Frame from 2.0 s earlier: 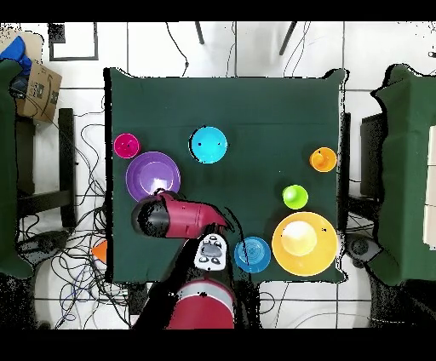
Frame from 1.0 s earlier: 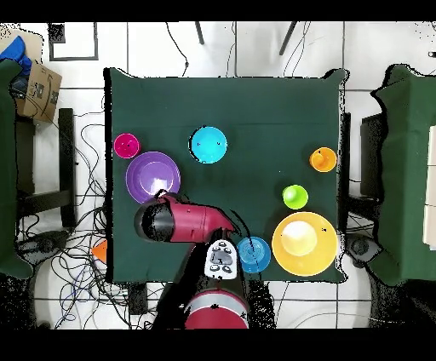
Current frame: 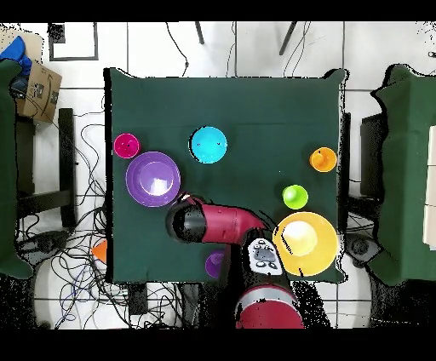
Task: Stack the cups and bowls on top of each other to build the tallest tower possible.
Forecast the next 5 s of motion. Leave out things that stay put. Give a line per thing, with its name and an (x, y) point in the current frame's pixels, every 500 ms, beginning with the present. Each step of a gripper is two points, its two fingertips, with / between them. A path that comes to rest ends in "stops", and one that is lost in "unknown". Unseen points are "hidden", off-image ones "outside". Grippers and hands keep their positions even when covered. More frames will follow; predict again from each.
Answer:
gripper: (194, 197)/(206, 203) (207, 198)/(219, 204) (218, 201)/(229, 207) (223, 204)/(235, 210) (224, 205)/(235, 210) (223, 205)/(234, 210) (222, 208)/(233, 213) (220, 210)/(231, 216) (210, 213)/(222, 218) (207, 212)/(219, 217) (200, 209)/(211, 214)

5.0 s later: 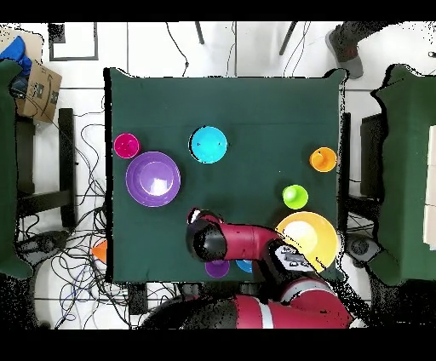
gripper: (200, 209)/(212, 214) (195, 205)/(206, 210) (189, 202)/(200, 206) (178, 206)/(189, 211) (176, 205)/(186, 210) (177, 203)/(187, 208) (176, 202)/(187, 207) (177, 202)/(187, 207) (176, 200)/(187, 206) (175, 199)/(185, 205) (172, 198)/(181, 205)

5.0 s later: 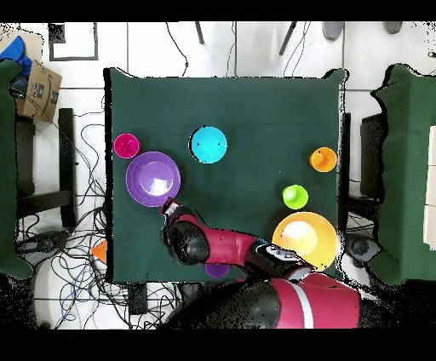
purple bowl: (153, 179) (153, 179) (153, 179) (153, 182) (152, 188) (150, 193) (149, 193) (147, 189) (150, 188) (156, 185) (159, 182)
gripper: (172, 198)/(181, 205) (167, 197)/(177, 204) (160, 199)/(169, 206) (157, 203)/(166, 209) (160, 204)/(169, 211) (169, 206)/(172, 208) (170, 204)/(171, 205) (171, 198)/(171, 199) (171, 201)/(171, 201) (175, 200)/(175, 200) (177, 197)/(177, 197)

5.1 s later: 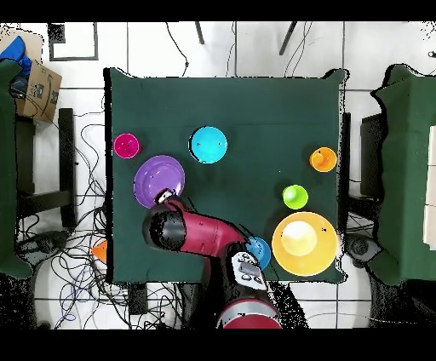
purple bowl: (159, 182) (159, 182) (161, 178) (175, 161) (188, 152) (186, 150) (183, 149) (188, 146) (190, 143) (189, 143) (187, 145)
gripper: (178, 196)/(178, 196) (178, 197)/(178, 197) (181, 192)/(181, 192) (201, 177)/(201, 177) (212, 171)/(212, 171) (206, 170)/(206, 170) (208, 167)/(208, 167) (215, 164)/(215, 164) (216, 161)/(216, 161) (215, 161)/(215, 161) (211, 164)/(211, 164)

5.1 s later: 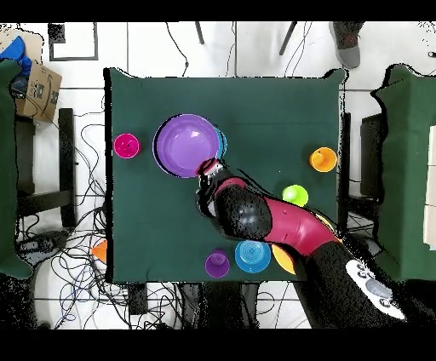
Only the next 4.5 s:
purple bowl: (186, 146) (187, 140) (197, 131) (204, 126) (204, 130) (205, 131) (205, 131) (204, 131) (202, 131) (190, 110)
small turquoise bowl: (208, 144) (208, 144) (208, 144) (208, 144) (208, 144) (208, 144) (208, 144) (208, 144) hidden (198, 128)
gripper: (211, 164)/(211, 164) (212, 158)/(212, 158) (222, 150)/(222, 150) (227, 145)/(227, 145) (228, 149)/(228, 149) (228, 149)/(228, 149) (228, 149)/(228, 149) (227, 150)/(227, 150) (226, 152)/(227, 153) (220, 149)/(229, 159)

